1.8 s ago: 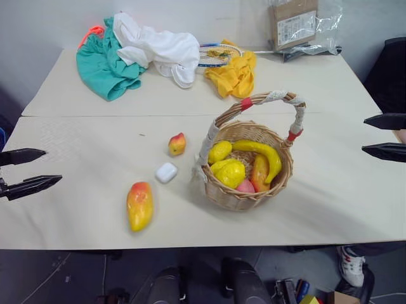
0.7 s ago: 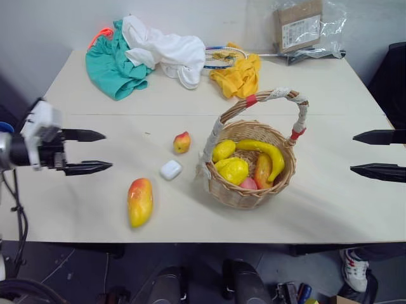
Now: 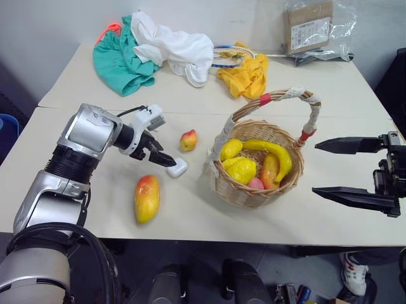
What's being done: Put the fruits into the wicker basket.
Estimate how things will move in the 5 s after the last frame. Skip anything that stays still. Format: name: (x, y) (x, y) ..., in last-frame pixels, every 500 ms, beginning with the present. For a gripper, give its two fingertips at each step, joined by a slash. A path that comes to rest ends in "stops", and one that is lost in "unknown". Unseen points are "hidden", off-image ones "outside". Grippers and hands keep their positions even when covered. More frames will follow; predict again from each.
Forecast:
white earbud case: (177, 167) (177, 167) (178, 167) (152, 160) (107, 172) (89, 183) (89, 183) (89, 183) (89, 183) hidden (99, 177)
large yellow-red mango: (147, 199) (147, 199) (147, 199) (145, 200) (143, 200) (145, 203) (148, 208) (155, 212) (150, 218) (169, 183) (180, 119)
left gripper: (164, 150)/(177, 164) (173, 159)/(183, 174) (176, 163)/(183, 176) (152, 158)/(158, 167) (112, 172)/(116, 178) (110, 186)/(117, 189) (135, 191)/(146, 190) (153, 204)/(162, 198) (153, 212)/(160, 208) (172, 176)/(180, 174) (183, 114)/(189, 110)
right gripper: (314, 146)/(311, 189) (303, 139)/(305, 199) (294, 135)/(298, 197) (287, 132)/(295, 191) (276, 131)/(282, 183) (269, 131)/(272, 178) (266, 133)/(268, 178) (268, 130)/(266, 175) (267, 129)/(264, 174) (270, 128)/(265, 172) (289, 128)/(280, 170)

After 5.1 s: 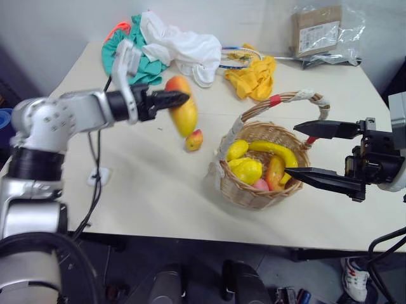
large yellow-red mango: (181, 106) (229, 124) (246, 143) (253, 146) (252, 146) (249, 146) stops
small red-yellow fruit: (194, 141) (192, 141) (193, 140) (196, 140) (194, 139) (192, 136) (224, 130) (251, 132) (243, 143) (235, 154) (233, 151)
left gripper: (184, 101)/(190, 97) (233, 115)/(240, 117) (238, 123)/(243, 131) (200, 127)/(205, 133) (195, 132)/(200, 138) (197, 134)/(202, 140) (228, 127)/(229, 141) (254, 121)/(251, 144) (229, 123)/(230, 154) (204, 125)/(208, 164) (192, 120)/(200, 161)
right gripper: (293, 128)/(284, 170) (299, 129)/(285, 170) (303, 131)/(286, 169) (303, 130)/(283, 165) (300, 130)/(281, 165) (298, 130)/(278, 165) (299, 133)/(279, 167) (298, 136)/(277, 170) (301, 137)/(280, 159) (304, 138)/(282, 148) (301, 135)/(281, 139)

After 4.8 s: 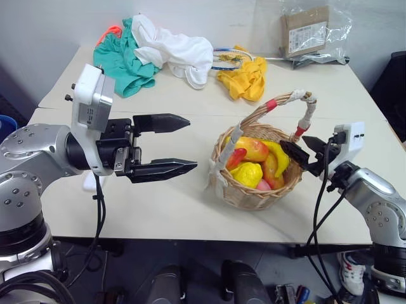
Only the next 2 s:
large yellow-red mango: (249, 149) (248, 141) (264, 129) (325, 123) (350, 128)
small red-yellow fruit: (234, 158) (232, 141) (246, 121) (306, 115) (329, 120)
wicker basket: (258, 160) (255, 149) (267, 134) (323, 128) (343, 133)
left gripper: (191, 123)/(198, 165) (195, 116)/(202, 156) (201, 109)/(208, 148) (212, 101)/(219, 140) (212, 100)/(216, 137)
right gripper: (302, 137)/(280, 142) (299, 132)/(283, 135) (315, 123)/(303, 125) (376, 124)/(365, 125) outside

